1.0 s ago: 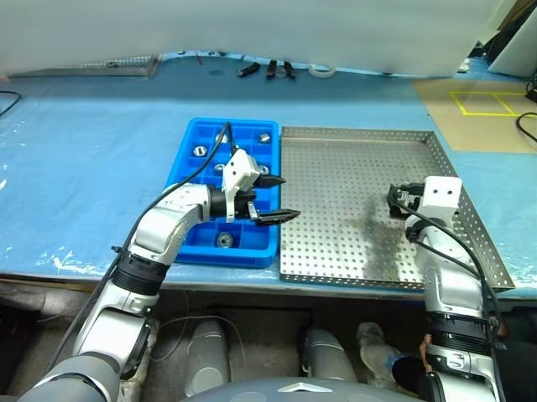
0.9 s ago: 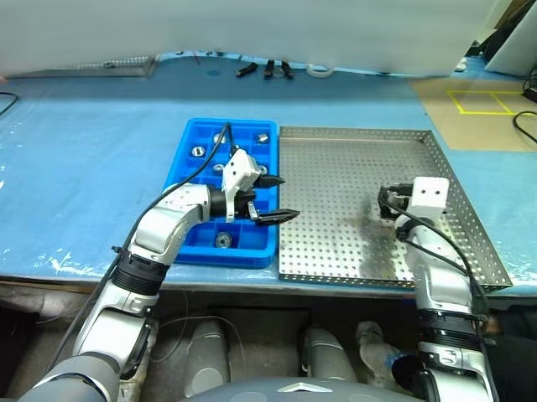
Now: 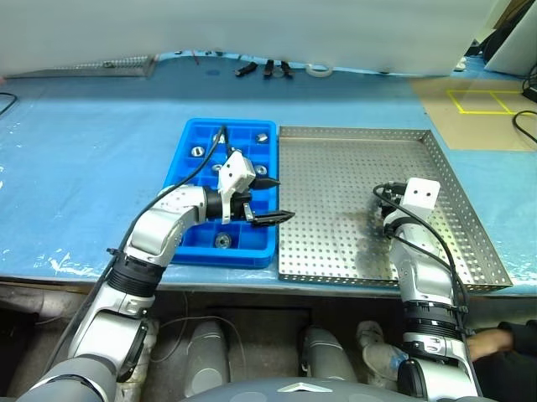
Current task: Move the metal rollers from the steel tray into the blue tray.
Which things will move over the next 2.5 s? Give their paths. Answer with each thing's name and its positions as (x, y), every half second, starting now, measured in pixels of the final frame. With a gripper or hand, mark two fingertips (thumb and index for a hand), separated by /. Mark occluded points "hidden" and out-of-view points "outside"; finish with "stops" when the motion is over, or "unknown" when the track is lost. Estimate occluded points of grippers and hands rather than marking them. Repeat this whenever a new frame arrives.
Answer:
metal roller: hidden hidden (287, 188) (275, 208) (269, 216) (268, 217)
left gripper: (281, 183)/(295, 214) (265, 189)/(279, 220) (230, 202)/(243, 232) (226, 209)/(243, 239) (232, 192)/(250, 220) (241, 169)/(259, 195)
right gripper: (394, 203)/(386, 213) (360, 195)/(352, 205) (284, 180)/(276, 193) (275, 180)/(261, 205) (310, 173)/(290, 196) (356, 166)/(331, 184)
human hand: (460, 342)/(451, 359) (453, 345)/(447, 367) (437, 367)/(441, 396) (443, 377)/(444, 399) (443, 368)/(441, 398) (441, 351)/(436, 395)

